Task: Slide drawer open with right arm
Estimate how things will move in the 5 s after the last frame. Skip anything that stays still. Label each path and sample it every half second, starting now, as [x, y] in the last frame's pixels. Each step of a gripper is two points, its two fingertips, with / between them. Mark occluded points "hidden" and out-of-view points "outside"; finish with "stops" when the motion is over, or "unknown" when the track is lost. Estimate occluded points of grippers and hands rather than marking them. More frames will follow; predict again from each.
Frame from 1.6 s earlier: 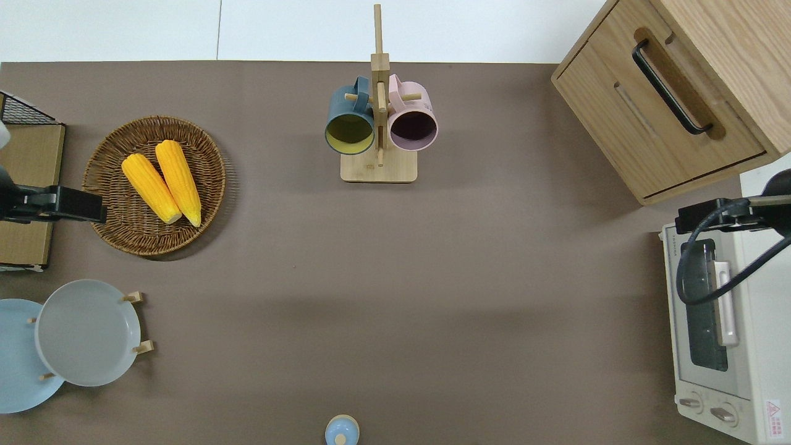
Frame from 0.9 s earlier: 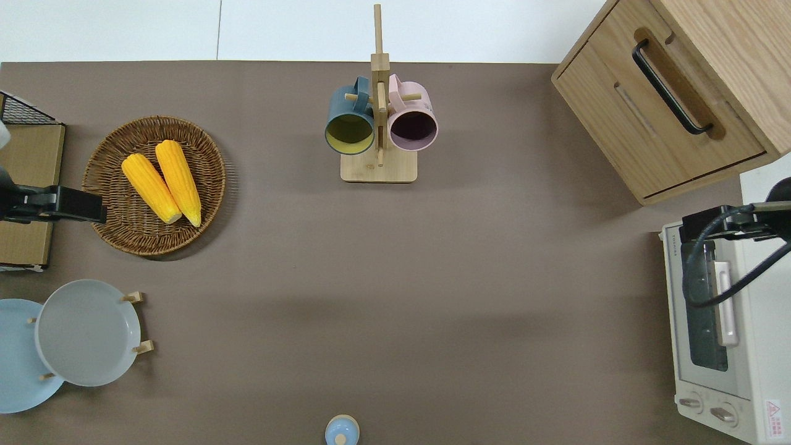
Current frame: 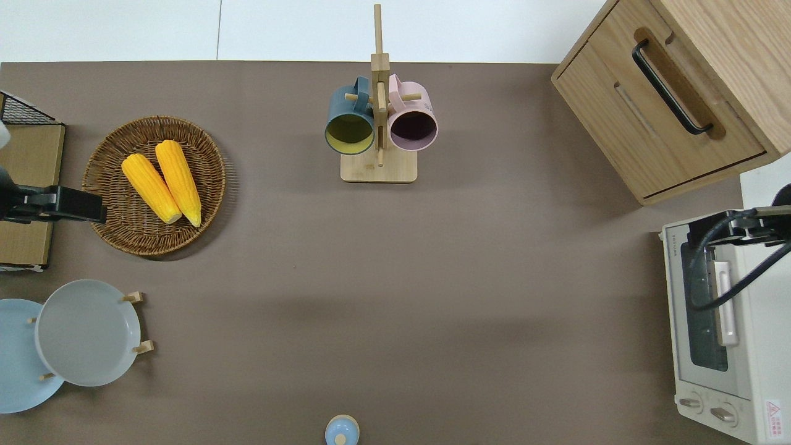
right gripper: [688, 229]/[690, 240] outside outside [784, 145]/[778, 160] [762, 107]/[748, 124] [730, 97]/[715, 119] [699, 86]/[685, 103] [691, 76]/[677, 91] [694, 71]/[681, 86] [692, 70]/[679, 84] [687, 73]/[677, 84]

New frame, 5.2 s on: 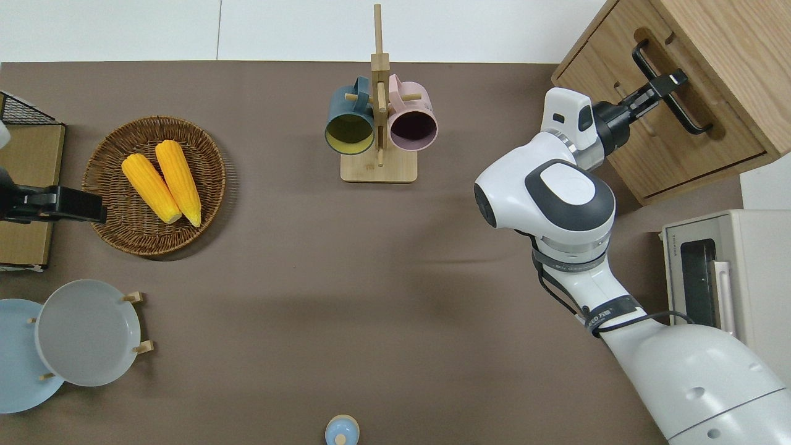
wooden drawer with black handle: [732, 54] [732, 54] [712, 66] [691, 79] [672, 90] [656, 100] [639, 110] [619, 122] [612, 127] stops
small green carton: hidden hidden hidden hidden [665, 115] [648, 125] [631, 136] [609, 149] [601, 154] stops
right gripper: [684, 75]/[676, 84] [673, 81]/[668, 88] [648, 96]/[644, 103] [622, 112]/[618, 118] [599, 126]/[596, 132] [580, 137]/[576, 144] [560, 149]/[556, 156] [535, 164]/[532, 170] [527, 168]/[525, 174] stops

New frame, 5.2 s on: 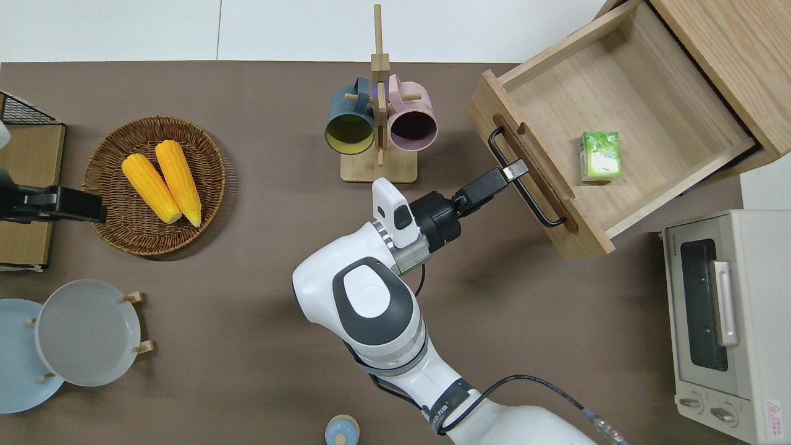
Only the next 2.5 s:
right gripper: [525, 166]/[522, 174] [521, 186]/[516, 196] [517, 203]/[510, 214] outside outside [716, 204]/[712, 220]

